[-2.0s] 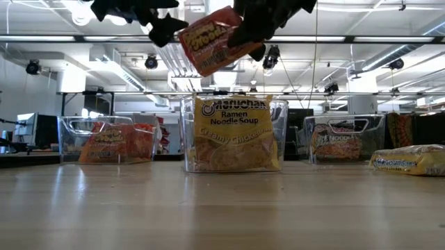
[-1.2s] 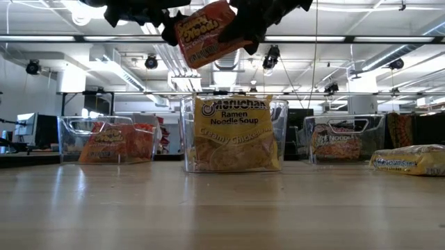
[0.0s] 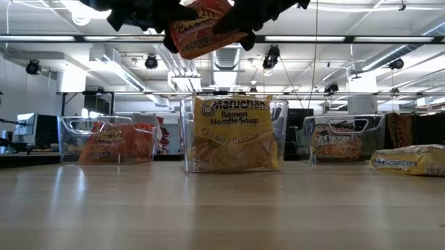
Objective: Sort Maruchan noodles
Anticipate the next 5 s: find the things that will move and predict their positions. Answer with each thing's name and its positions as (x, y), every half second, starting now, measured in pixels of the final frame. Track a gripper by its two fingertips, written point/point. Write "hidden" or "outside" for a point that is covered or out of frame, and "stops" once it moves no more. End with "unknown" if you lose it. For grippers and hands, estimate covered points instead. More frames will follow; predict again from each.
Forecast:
orange noodle packet: (206, 26) (191, 45) (152, 68) (125, 87) (112, 95) (109, 108) (111, 117) (113, 126) (105, 139) (103, 144) (103, 144)
robot's left gripper: (200, 25)/(198, 18) (194, 36)/(193, 31) (153, 62)/(152, 59) (126, 78)/(126, 76) (108, 84)/(109, 83) (108, 97)/(109, 97) (110, 110)/(111, 109) (115, 118)/(115, 117) (105, 113)/(109, 114) (136, 73)/(141, 67) (163, 51)/(164, 39)
robot's right gripper: (214, 36)/(214, 43) (240, 26)/(240, 38) (249, 24)/(250, 37) (245, 37)/(244, 48) (240, 51)/(241, 62) (242, 48)/(242, 59) (245, 35)/(246, 47) (241, 34)/(243, 47) (239, 33)/(242, 47) stops

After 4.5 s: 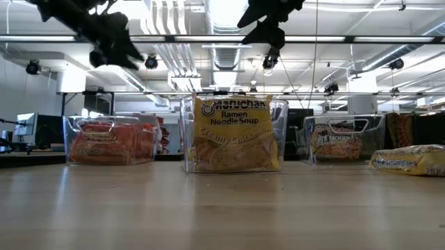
robot's left gripper: (136, 73)/(141, 67) (163, 51)/(164, 39) (191, 45)/(195, 31) (220, 59)/(230, 47) (216, 49)/(226, 35) (222, 40)/(232, 18) (266, 26)/outside (331, 1)/outside outside outside outside
robot's right gripper: (239, 33)/(242, 47) (238, 33)/(242, 47) (237, 32)/(241, 46) (238, 34)/(241, 47) (262, 12)/(263, 33) outside/(316, 13) outside outside outside outside outside

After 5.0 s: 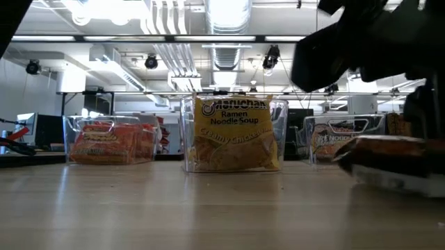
black Fire Noodle packet: (401, 165) (396, 169) (389, 169) (388, 168) (387, 167) (387, 167) (386, 165) (386, 160) (388, 153) (390, 145) (390, 146)
robot's left gripper: outside (393, 118)/outside (336, 174)/(373, 175) (326, 192)/(361, 197) (320, 206)/(354, 213) (318, 212)/(351, 218) (319, 212)/(352, 218) (314, 216)/(346, 222) (315, 216)/(347, 222) (319, 213)/(351, 218) (319, 212)/(348, 216)
robot's right gripper: outside outside/(441, 101) outside outside outside outside (433, 148)/outside (389, 134)/(400, 163) (373, 84)/(380, 121) (375, 94)/(383, 129) (403, 115)/(412, 148)

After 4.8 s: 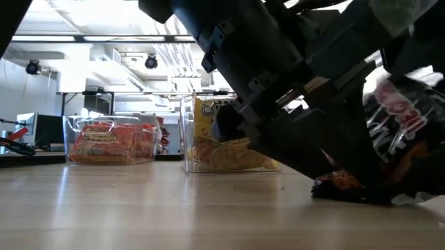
black Fire Noodle packet: (391, 143) (388, 149) (387, 149) (381, 147) (370, 147) (365, 136) (350, 102) (334, 74) (337, 77) (350, 100) (349, 124)
robot's left gripper: (320, 213)/(349, 218) (318, 210)/(346, 215) (325, 192)/(353, 195) (325, 160)/(352, 160) (317, 116)/(345, 112) (279, 95)/(301, 93) (258, 53)/(272, 47) (217, 39)/(225, 34) (195, 38)/(201, 31) (203, 27)/(208, 19) (204, 32)/(211, 27)
robot's right gripper: (397, 97)/(405, 135) (380, 118)/(391, 148) (368, 127)/(374, 140) (373, 133)/(377, 144) (375, 136)/(376, 141) (370, 118)/(371, 123) (336, 78)/(337, 83) (327, 46)/(328, 49) (320, 59)/(321, 60) (339, 81)/(338, 81) (343, 110)/(341, 110)

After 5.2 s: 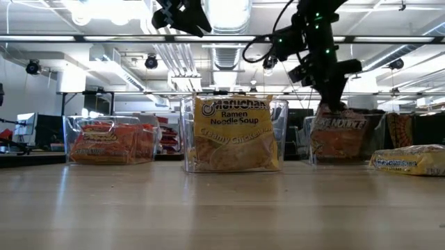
yellow noodle packet: (413, 160) (413, 160) (413, 160) (413, 160) (413, 160) (413, 160) (414, 161) (387, 165) stops
robot's left gripper: (203, 36)/(210, 31) (202, 38)/(208, 34) (209, 41)/(213, 33) (192, 64)/(196, 55) (190, 49)/(193, 34) (200, 24)/(203, 7) (206, 4)/outside (204, 10)/outside (189, 37)/(194, 20) (166, 77)/(174, 63) (165, 88)/(173, 76)
robot's right gripper: (334, 116)/(333, 116) (335, 119)/(331, 116) (300, 98)/(301, 99) (277, 70)/(279, 74) (315, 56)/(319, 63) (423, 107)/(423, 107) outside (360, 131)/(359, 135) (297, 92)/(298, 96) (289, 115)/(287, 115) (271, 99)/(268, 99)

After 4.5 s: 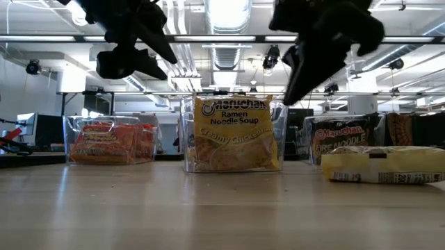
yellow noodle packet: (385, 165) (385, 165) (385, 165) (385, 165) (385, 165) (385, 165) (385, 165) (387, 167) (391, 172) (390, 173) (384, 177)
clear plastic bin: (234, 135) (235, 135) (236, 135) (237, 134) (239, 133) stops
robot's left gripper: (166, 77)/(174, 63) (165, 88)/(173, 76) (168, 92)/(176, 79) (171, 89)/(180, 76) (172, 88)/(181, 75) (172, 88)/(181, 74) (170, 81)/(178, 65) (175, 39)/(180, 13) outside (242, 11)/outside (278, 25)/outside
robot's right gripper: (289, 115)/(287, 115) (271, 99)/(268, 99) (279, 113)/(276, 113) (281, 110)/(279, 112) (277, 110)/(274, 113) (276, 66)/(275, 70) (360, 86)/(359, 90) (385, 162)/(386, 163) outside (428, 132)/(421, 136) (428, 213)/(421, 213)

